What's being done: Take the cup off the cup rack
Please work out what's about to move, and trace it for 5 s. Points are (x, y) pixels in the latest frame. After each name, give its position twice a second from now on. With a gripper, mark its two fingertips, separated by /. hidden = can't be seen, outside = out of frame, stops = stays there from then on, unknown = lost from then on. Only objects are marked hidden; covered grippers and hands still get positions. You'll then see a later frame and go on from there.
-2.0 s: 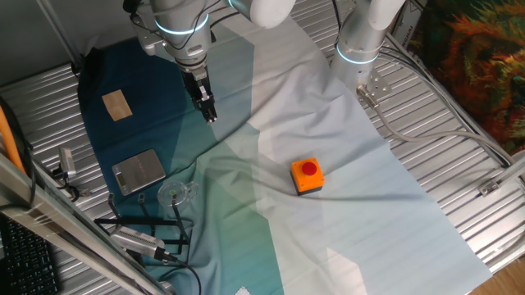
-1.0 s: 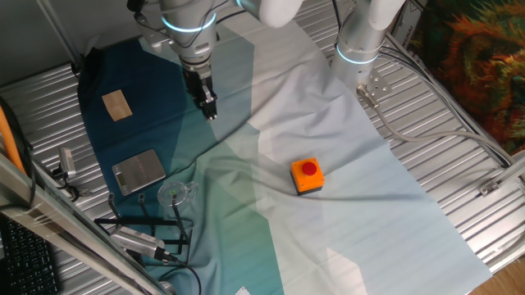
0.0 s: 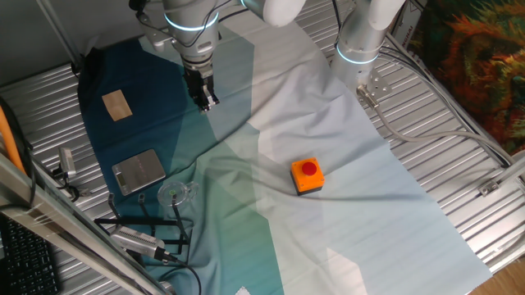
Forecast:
gripper: (202, 110)/(202, 110) (199, 115)/(199, 115) (194, 133)/(194, 133) (196, 138)/(196, 138) (192, 148)/(192, 148) (189, 159)/(189, 159) (188, 166)/(188, 166) (188, 170)/(188, 170) (190, 172)/(190, 172) (191, 173)/(190, 173) (199, 176)/(184, 170)

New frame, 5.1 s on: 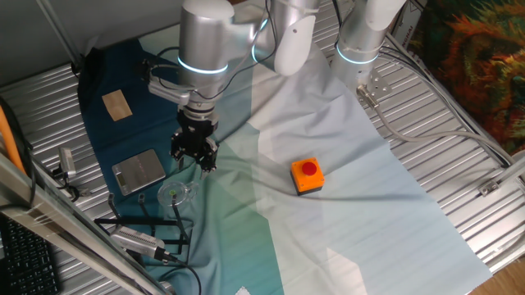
gripper: (200, 177)/(183, 170) (200, 180)/(180, 172) (199, 183)/(179, 175) (195, 187)/(181, 181) (194, 189)/(181, 184) (194, 191)/(181, 185) (195, 192)/(182, 187) (195, 192)/(182, 187) (195, 194)/(183, 188) (192, 192)/(187, 190) (191, 193)/(186, 191)

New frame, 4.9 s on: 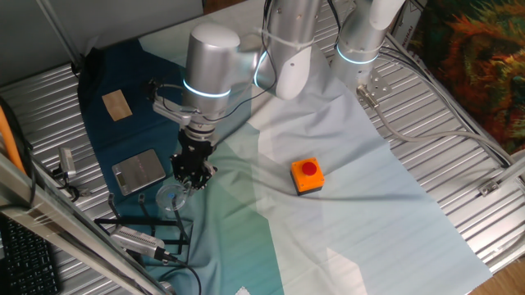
clear plastic cup with handle: (176, 202) (176, 203) (176, 204) (175, 204) (173, 203) (170, 201) (169, 197) (171, 190) (171, 180) (169, 166) (171, 158)
gripper: (190, 194)/(186, 191) (190, 194)/(186, 192) (190, 194)/(186, 192) (189, 192)/(185, 190) (188, 191)/(184, 189) (186, 186)/(181, 183) (186, 180)/(181, 178) (188, 173)/(183, 171) (188, 163)/(184, 161) (186, 150)/(181, 148) (187, 140)/(182, 138)

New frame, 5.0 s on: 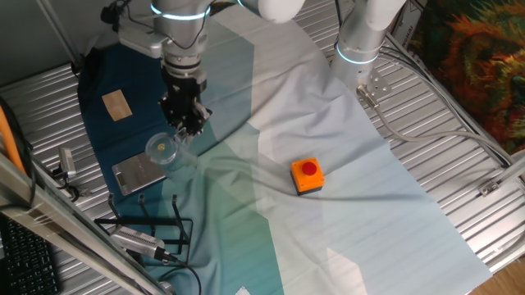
clear plastic cup with handle: (171, 158) (178, 152) (182, 149) (187, 147) (187, 147) (188, 147) (189, 147) (189, 147) (190, 149) stops
gripper: (187, 140)/(182, 138) (193, 133)/(188, 130) (195, 130)/(190, 128) (198, 130)/(193, 128) (198, 130)/(193, 128) (197, 131)/(193, 129) (199, 131)/(195, 128) (199, 130)/(195, 128) (200, 132)/(196, 130) stops

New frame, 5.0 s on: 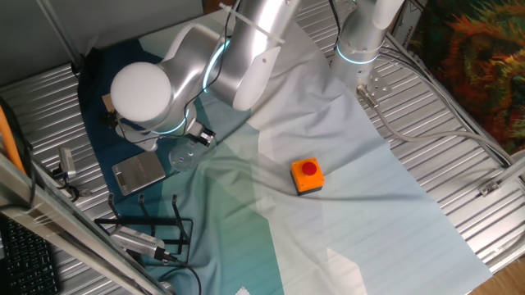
clear plastic cup with handle: (191, 152) (191, 153) (180, 179) stops
gripper: (201, 136)/(197, 134) (201, 137)/(196, 135) (201, 138)/(194, 135) (203, 140)/(191, 134) (202, 141)/(190, 134) (198, 141)/(185, 134) (192, 141)/(185, 138) (185, 142)/(179, 139) (178, 146)/(171, 144) (176, 150)/(165, 146) (176, 153)/(162, 148)

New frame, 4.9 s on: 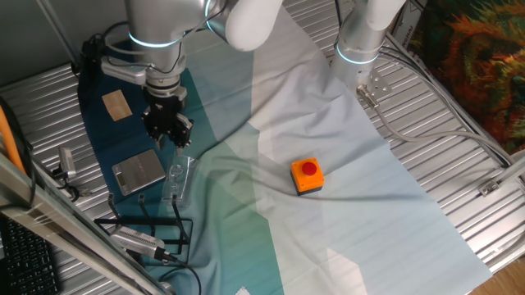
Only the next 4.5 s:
gripper: (177, 152)/(163, 148) (175, 155)/(161, 151) (178, 161)/(164, 157) (178, 164)/(165, 160) (179, 165)/(165, 161) (179, 166)/(165, 162) stops

